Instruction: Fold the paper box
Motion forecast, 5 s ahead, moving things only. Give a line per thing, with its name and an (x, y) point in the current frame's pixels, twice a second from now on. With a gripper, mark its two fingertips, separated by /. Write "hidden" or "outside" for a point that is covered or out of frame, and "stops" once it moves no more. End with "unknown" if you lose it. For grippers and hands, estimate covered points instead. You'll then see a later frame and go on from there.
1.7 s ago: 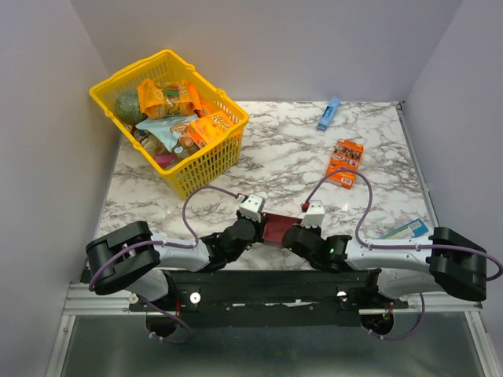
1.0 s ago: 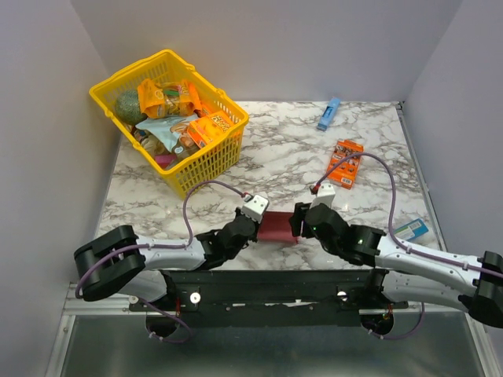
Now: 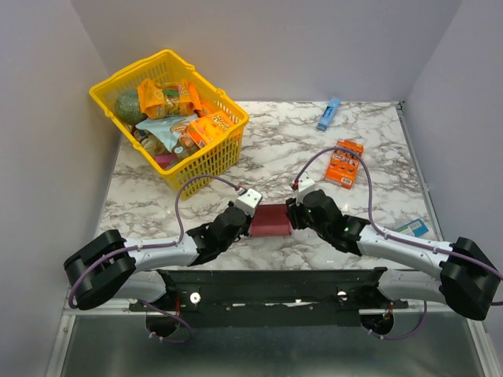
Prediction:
pink paper box: (270, 220) (270, 219) (270, 218) (271, 215) (272, 212) (273, 210) (273, 210) (273, 211) (273, 212) (275, 218) (282, 223)
robot's left gripper: (250, 211)/(250, 211) (249, 211)/(249, 211) (249, 210)/(249, 210) (251, 208)/(251, 208) (254, 202)/(254, 202) (257, 199)/(257, 199) (257, 200)/(257, 200) (258, 201)/(258, 201) (258, 203)/(258, 203) (261, 209)/(261, 209) (270, 215)/(270, 215)
robot's right gripper: (286, 213)/(295, 208) (287, 208)/(299, 202) (289, 204)/(290, 204) (288, 204)/(288, 204) (289, 205)/(289, 205) (291, 203)/(291, 203) (291, 201)/(291, 201) (291, 204)/(291, 204) (290, 209)/(290, 209) (282, 224)/(293, 222) (286, 229)/(300, 225)

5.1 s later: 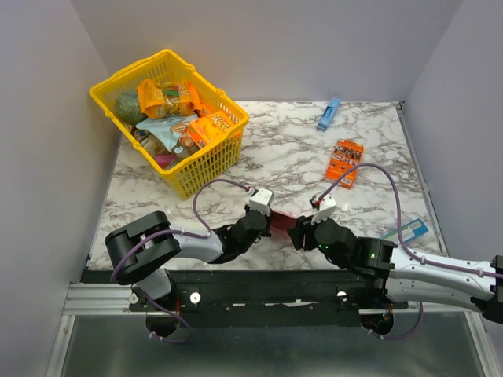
pink paper box: (284, 224) (286, 225) (291, 227) (298, 234) (305, 239) (317, 248) (316, 250) (316, 251) (307, 246) (281, 225) (275, 219)
robot's left gripper: (271, 215)/(271, 215) (274, 215)/(274, 215) (276, 217)/(276, 217) (279, 221)/(279, 221) (274, 227)/(279, 230) (255, 233)/(270, 245) (263, 234)/(280, 246) (282, 233)/(298, 245) (284, 231)/(299, 240) (247, 221)/(264, 227) (234, 215)/(251, 218)
robot's right gripper: (287, 230)/(300, 224) (284, 238)/(300, 229) (296, 225)/(313, 219) (295, 223)/(310, 221) (291, 233)/(303, 234) (292, 236)/(303, 237) (300, 234)/(313, 236) (313, 247)/(326, 249) (308, 246)/(321, 248) (275, 222)/(287, 221) (266, 206)/(287, 203)

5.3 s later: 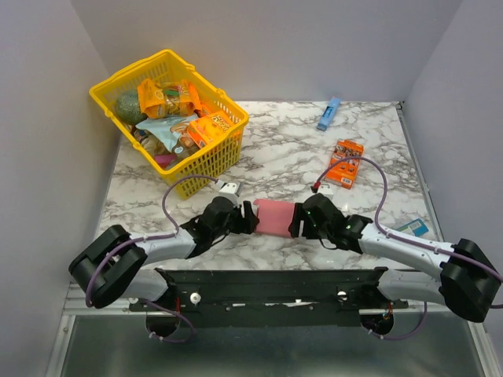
pink paper box: (275, 218) (275, 218) (270, 218) (270, 218) (272, 217) (268, 215) (265, 213) (264, 215) (261, 222) (261, 232) (262, 234)
robot's left gripper: (243, 216)/(258, 219) (259, 232)/(270, 237) (259, 224)/(273, 235) (240, 217)/(258, 221) (253, 215)/(259, 217) (253, 228)/(265, 232) (233, 217)/(250, 221) (225, 213)/(244, 216) (224, 192)/(244, 199) (234, 201)/(248, 213) (245, 215)/(252, 225)
robot's right gripper: (289, 228)/(309, 229) (277, 216)/(295, 216) (265, 185)/(284, 181) (280, 225)/(297, 226) (274, 225)/(287, 228) (264, 204)/(274, 204) (264, 213)/(279, 210) (266, 212)/(270, 211) (266, 218)/(268, 216) (270, 230)/(270, 227) (270, 230)/(270, 227)

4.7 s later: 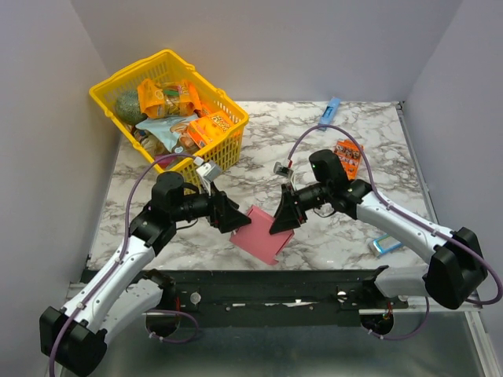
pink paper box: (262, 235) (262, 234) (263, 232) (259, 228) (256, 225) (256, 225) (257, 225) (259, 224) (262, 230) stops
robot's left gripper: (240, 206)/(251, 219) (248, 220)/(253, 227) (253, 224)/(255, 227) (246, 226)/(249, 224) (241, 227)/(243, 223) (241, 226)/(242, 221) (240, 230)/(243, 215) (214, 212)/(224, 205) (224, 193)/(238, 204) (241, 206)/(251, 219) (244, 210)/(253, 219)
robot's right gripper: (270, 230)/(270, 228) (270, 230)/(269, 227) (269, 225)/(272, 214) (263, 228)/(279, 207) (250, 247)/(264, 226) (256, 242)/(267, 225) (264, 234)/(268, 228) (272, 235)/(276, 228) (271, 244)/(274, 237) stops

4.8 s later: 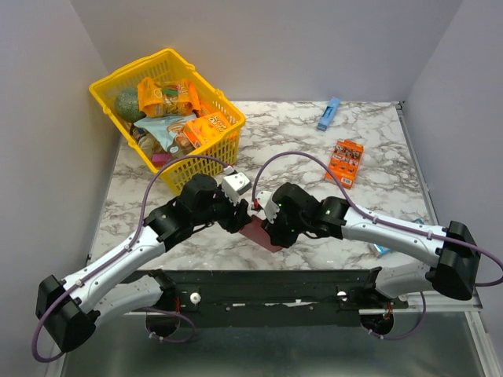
robot's left gripper: (243, 209)/(252, 219) (249, 211)/(254, 217) (253, 215)/(253, 215) stops
robot's right gripper: (272, 242)/(275, 236) (272, 242)/(275, 236) (273, 242)/(276, 235) (274, 239)/(277, 233) (278, 238)/(281, 232) (278, 239)/(282, 233) (276, 239)/(280, 233) (275, 238)/(279, 233) (275, 236)/(290, 220) (290, 231)/(300, 224) (292, 235)/(296, 233)

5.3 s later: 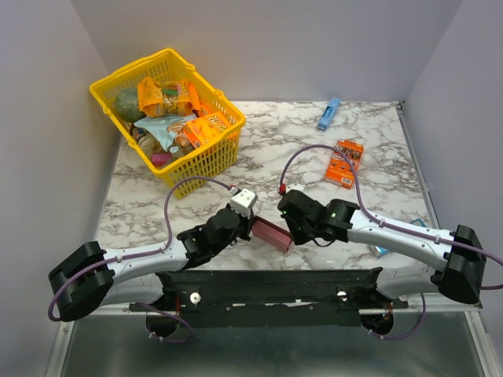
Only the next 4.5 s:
robot's right gripper: (293, 237)/(294, 236) (294, 239)/(294, 239) (292, 242)/(292, 242) (292, 239)/(292, 239) (290, 238)/(290, 238) (289, 239)/(289, 239) (289, 239)/(289, 239) (288, 240)/(288, 240) (286, 241)/(286, 241) (285, 243)/(285, 243)

